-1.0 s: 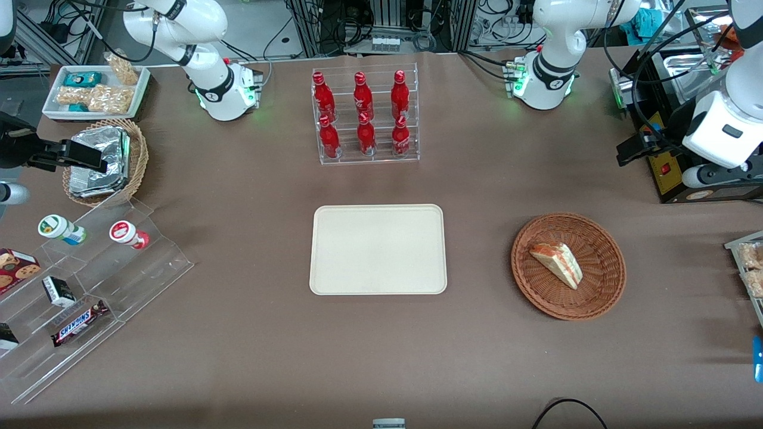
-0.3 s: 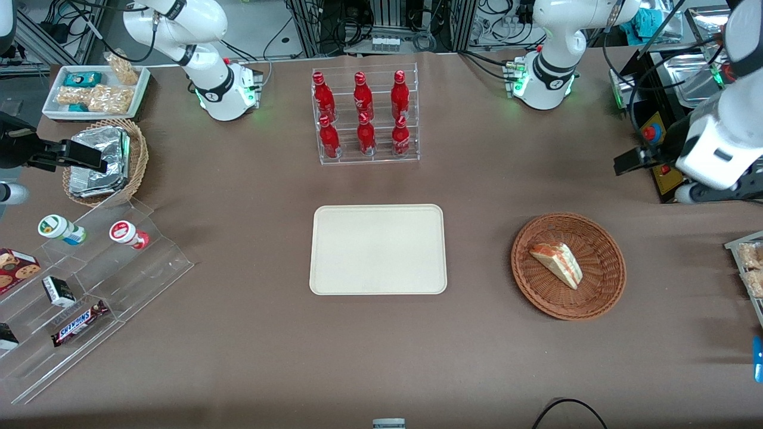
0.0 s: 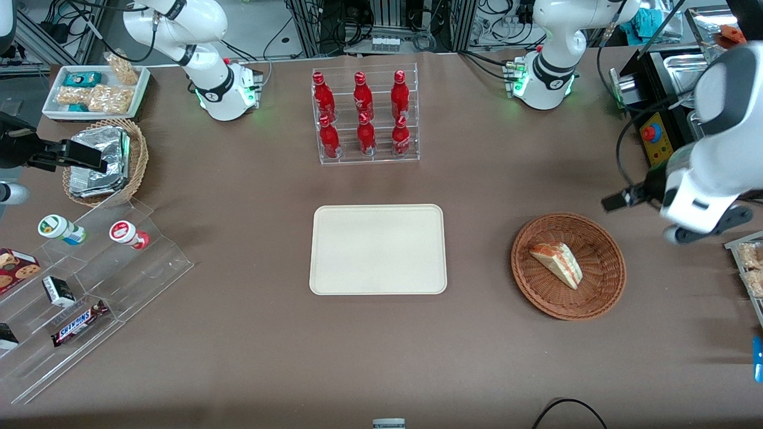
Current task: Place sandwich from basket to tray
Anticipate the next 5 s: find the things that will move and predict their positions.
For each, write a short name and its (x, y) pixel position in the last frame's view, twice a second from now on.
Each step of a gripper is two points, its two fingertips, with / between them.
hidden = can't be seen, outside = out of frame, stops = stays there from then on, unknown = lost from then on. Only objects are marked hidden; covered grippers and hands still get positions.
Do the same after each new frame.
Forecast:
triangular sandwich: (558, 263) (558, 263) (558, 263) (558, 263) (558, 263) (504, 259) (445, 253) (398, 244) (384, 239) stops
gripper: (606, 205)/(646, 190) (572, 239)/(599, 217) (564, 257)/(581, 231) (553, 264)/(570, 238) (549, 262)/(560, 246) (554, 255)/(558, 249) (455, 235)/(460, 233) (385, 220)/(390, 219) (378, 229)/(396, 226) (418, 239)/(454, 229) (538, 198)/(583, 191)

